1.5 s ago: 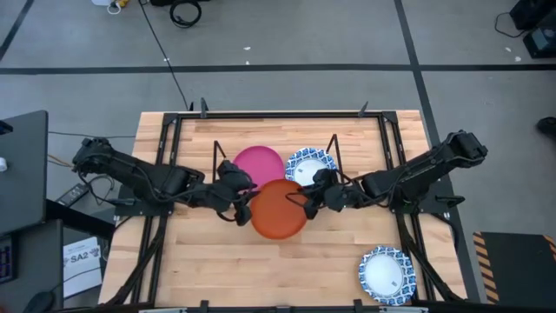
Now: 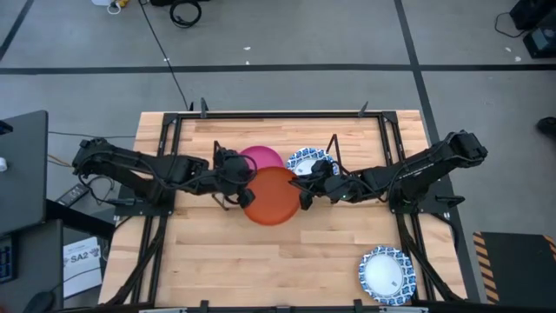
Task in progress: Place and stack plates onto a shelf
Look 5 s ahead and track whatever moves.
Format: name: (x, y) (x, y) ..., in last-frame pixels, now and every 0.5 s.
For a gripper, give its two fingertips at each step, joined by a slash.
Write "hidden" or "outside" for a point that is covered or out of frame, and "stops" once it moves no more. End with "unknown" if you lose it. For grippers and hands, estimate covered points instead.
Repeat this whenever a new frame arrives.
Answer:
orange plate: (271, 196) (270, 197) (269, 198) (268, 200) (265, 198) (263, 181) (259, 170) stops
robot's left gripper: (255, 172)/(256, 174) (254, 173)/(255, 174) (254, 174)/(255, 175) (254, 174)/(255, 175) (252, 174)/(253, 175) (250, 155)/(251, 156) (244, 145)/(244, 145) (246, 149)/(247, 149) (245, 147)/(246, 148) stops
robot's right gripper: (293, 178)/(293, 178) (292, 179)/(293, 178) (290, 181)/(293, 177) (288, 180)/(293, 174) (294, 178)/(298, 170) (304, 175)/(306, 166) stops

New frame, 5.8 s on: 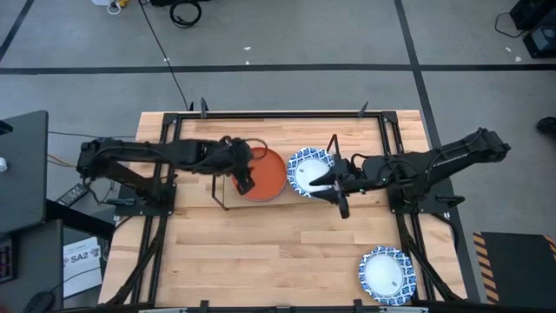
blue patterned paper plate: (387, 275) (387, 275) (387, 275) (387, 275) (387, 275) (387, 275) (387, 275) (387, 275) (360, 266) (335, 248) (317, 196)
robot's left gripper: (250, 162)/(254, 169) (247, 197)/(249, 207) (243, 212)/(244, 222) stops
robot's right gripper: (309, 193)/(308, 184) (337, 217)/(334, 207) (367, 240)/(366, 231) (375, 250)/(374, 242) (379, 252)/(378, 243) (383, 254)/(382, 245) (386, 254)/(386, 247) (386, 253)/(386, 252) (370, 255)/(370, 255) (333, 225)/(333, 225) (313, 170)/(313, 170)

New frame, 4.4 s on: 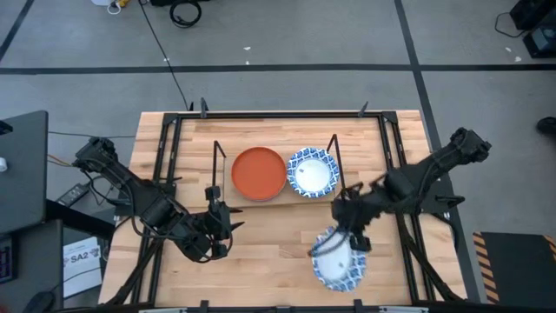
blue patterned paper plate: (339, 258) (321, 206) (310, 171) (310, 160) (313, 165) (313, 170) (314, 176) stops
robot's left gripper: (243, 211)/(244, 221) (243, 211)/(244, 221) (243, 211)/(244, 221) (243, 211)/(244, 221) (243, 211)/(244, 221) (243, 211)/(244, 221) (243, 211)/(244, 221) (251, 209)/(252, 219) (262, 189)/(263, 200) (236, 171)/(237, 183) (219, 164)/(219, 176)
robot's right gripper: (341, 235)/(341, 234) (314, 180)/(314, 180) (314, 139)/(314, 139) (317, 141)/(317, 140) (319, 147)/(319, 146) (318, 150)/(318, 149) (318, 149)/(320, 142) (311, 149)/(313, 142) (292, 151)/(293, 144) (301, 150)/(301, 141) (338, 153)/(338, 143)

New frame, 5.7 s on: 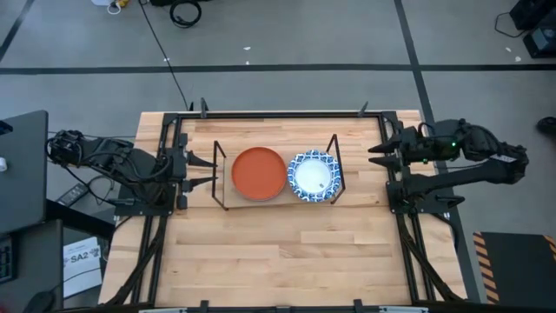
robot's left gripper: (218, 166)/(218, 177) (218, 166)/(218, 177) (218, 166)/(218, 177) (218, 166)/(218, 177) (218, 166)/(218, 177) (218, 166)/(218, 177) (218, 166)/(218, 177) (190, 159)/(189, 170) (192, 163)/(192, 172) (203, 166)/(204, 176) (210, 165)/(211, 174)
robot's right gripper: (367, 159)/(367, 151) (373, 164)/(372, 156) (373, 166)/(372, 159) (364, 171)/(363, 163) (353, 176)/(352, 168) (348, 176)/(348, 168) stops

